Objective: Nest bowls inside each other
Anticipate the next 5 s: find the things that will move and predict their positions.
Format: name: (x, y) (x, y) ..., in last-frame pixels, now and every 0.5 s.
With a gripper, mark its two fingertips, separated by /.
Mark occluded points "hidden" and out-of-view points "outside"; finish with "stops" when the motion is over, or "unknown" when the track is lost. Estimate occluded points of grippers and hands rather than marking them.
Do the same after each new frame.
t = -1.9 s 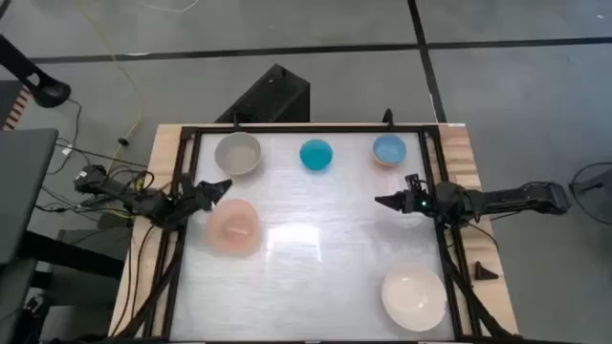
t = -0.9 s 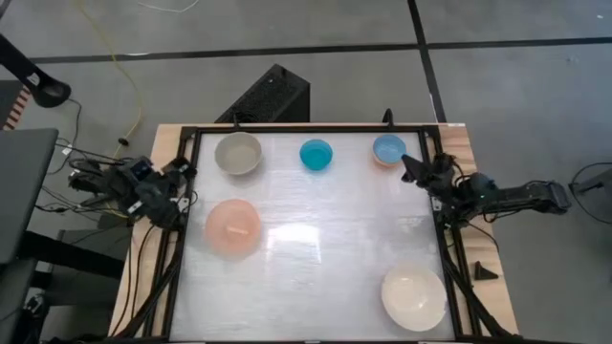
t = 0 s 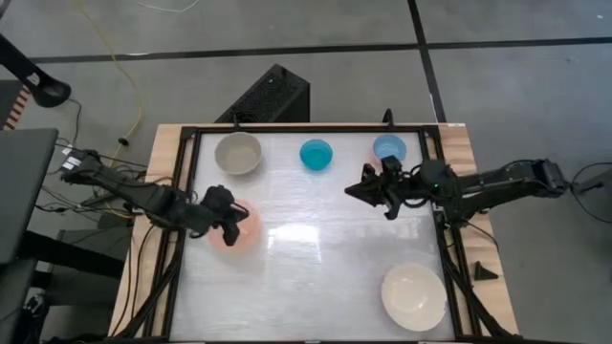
translucent pink bowl: (233, 227) (235, 227) (288, 230) (295, 230) (298, 230) (298, 230) (305, 220) (330, 227) (367, 251) (403, 275) (420, 286)
robot's left gripper: (248, 216)/(248, 216) (247, 228)/(247, 228) (314, 224)/(314, 224) (321, 164)/(321, 164) (268, 148)/(268, 148) (248, 147)/(248, 147) (248, 147)/(248, 147) (247, 152)/(247, 152) (245, 158)/(245, 158) stops
robot's right gripper: (348, 190)/(347, 189) (359, 186)/(359, 185) (371, 186)/(370, 185) (360, 226)/(359, 225) (326, 244)/(324, 240) (320, 259)/(313, 248) (312, 242)/(311, 240) (326, 220)/(326, 219) (374, 230)/(374, 229) (402, 295)/(402, 294) (414, 318)/(414, 317)

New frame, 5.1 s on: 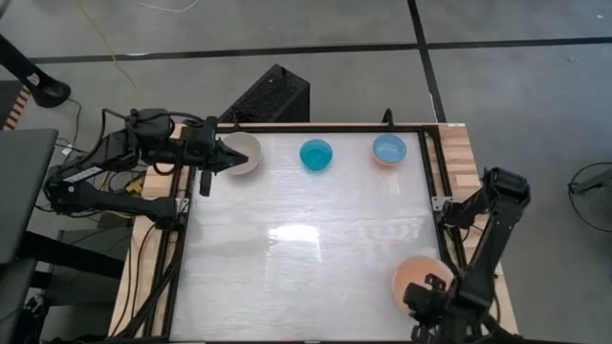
translucent pink bowl: (424, 286) (370, 257) (334, 212) (319, 210) stops
large white bowl: (424, 289) (370, 259) (334, 214) (319, 212) stops
robot's left gripper: (248, 159)/(248, 159) (248, 161)/(248, 161) (246, 163)/(246, 163) (241, 163)/(241, 163) (239, 164)/(239, 164) (239, 165)/(239, 165) (239, 167)/(239, 167) (234, 171)/(234, 171) (252, 168)/(253, 170) (259, 159)/(265, 164) (257, 171)/(262, 174)
robot's right gripper: (409, 316)/(409, 315) (359, 282)/(359, 281) (317, 230)/(317, 229) (311, 240)/(312, 236) (304, 228)/(307, 218) (295, 227)/(295, 227) (294, 229)/(294, 229) (295, 201)/(296, 198) (348, 172)/(349, 168) (384, 172)/(385, 169) (407, 168)/(407, 165)

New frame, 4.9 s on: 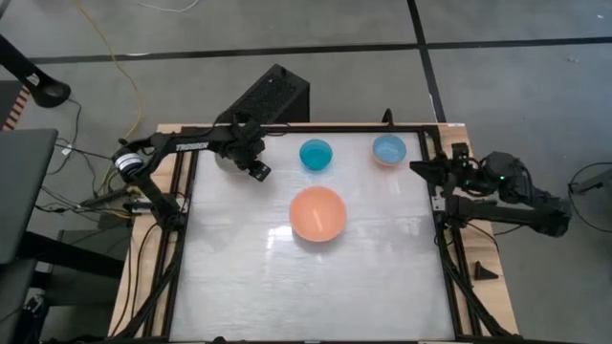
translucent pink bowl: (318, 214) (318, 214) (318, 214) (318, 214) (318, 214) (317, 221) (318, 229) stops
large white bowl: (318, 216) (318, 216) (318, 216) (318, 216) (318, 216) (317, 223) (318, 230) stops
grey bowl: (238, 154) (268, 163) (297, 189) (313, 197) (318, 206) (318, 217) (318, 227) stops
robot's left gripper: (255, 168)/(261, 173) (282, 173)/(282, 173) (291, 203)/(291, 203) (314, 218)/(314, 218) (318, 227)/(318, 227) (318, 236)/(318, 240) (324, 232)/(325, 243) (323, 243)/(323, 246) (317, 252)/(317, 252) (326, 236)/(326, 236) (304, 171)/(304, 171)
robot's right gripper: (406, 168)/(406, 165) (404, 168)/(404, 165) (401, 170)/(401, 168) (392, 173)/(392, 171) (392, 186)/(390, 183) (393, 192)/(391, 189) (394, 194)/(392, 191) (394, 194)/(392, 191) (394, 194)/(391, 191) (394, 194)/(391, 191) (382, 187)/(383, 183)

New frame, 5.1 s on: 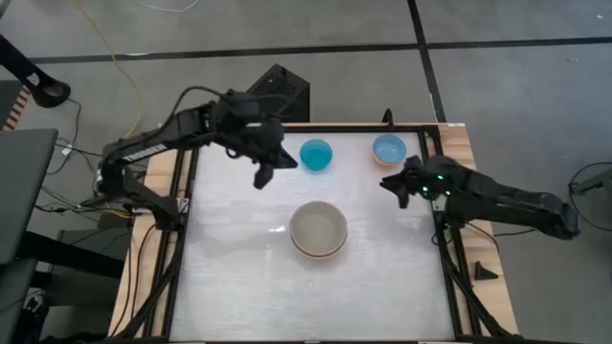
blue and orange bowl: (389, 150) (389, 150) (389, 150) (380, 162) (361, 177) (329, 210) (313, 220) (312, 221) (315, 223) (317, 227) (320, 231)
robot's left gripper: (298, 166)/(298, 166) (283, 165)/(283, 165) (282, 163)/(282, 163) (282, 163)/(282, 163) (282, 164)/(282, 164) (238, 139)/(238, 139) (204, 151)/(204, 151) (206, 172)/(206, 172) (208, 176)/(208, 176) (208, 177)/(208, 177) (214, 184)/(214, 184)
robot's right gripper: (378, 184)/(381, 180) (377, 161)/(384, 152) (376, 169)/(383, 161) (371, 171)/(372, 170) (359, 182)/(359, 182) (333, 223)/(333, 222) (311, 241)/(311, 239) (311, 241)/(312, 239) (311, 243)/(312, 241) (307, 249)/(311, 240) (292, 215)/(297, 205)

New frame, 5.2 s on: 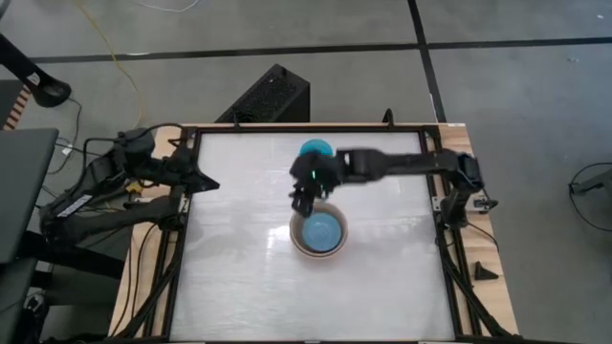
small teal bowl: (316, 155) (316, 155) (316, 156) (319, 156) (321, 158) (320, 172) (323, 196) (322, 222) (322, 230) stops
robot's left gripper: (219, 186)/(219, 186) (225, 179)/(225, 179) (226, 171)/(226, 171) (227, 168)/(227, 168) (227, 169)/(227, 169) (227, 174)/(227, 174) (226, 179)/(226, 179) (225, 182)/(225, 182) (224, 186)/(224, 186) (223, 194)/(223, 194) (221, 195)/(221, 195)
robot's right gripper: (290, 196)/(295, 187) (311, 174)/(313, 169) (316, 171)/(317, 164) (321, 171)/(322, 165) (318, 172)/(318, 172) (308, 182)/(308, 182) (319, 208)/(319, 208) (320, 242)/(320, 242) (314, 249)/(314, 248) (309, 249)/(313, 239) (305, 229)/(309, 223)

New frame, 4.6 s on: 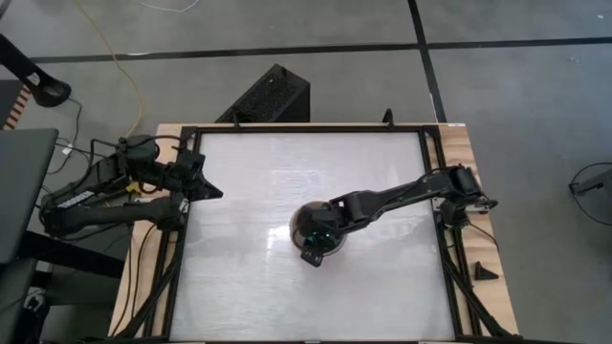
robot's left gripper: (223, 195)/(223, 195) (217, 192)/(217, 192) (192, 178)/(192, 178) (236, 184)/(236, 184) (243, 194)/(243, 194) stops
robot's right gripper: (305, 250)/(311, 237) (312, 220)/(315, 216) (376, 184)/(375, 182) (377, 187)/(376, 186) (372, 185)/(372, 183) (376, 205)/(376, 203) (378, 210)/(379, 208) stops

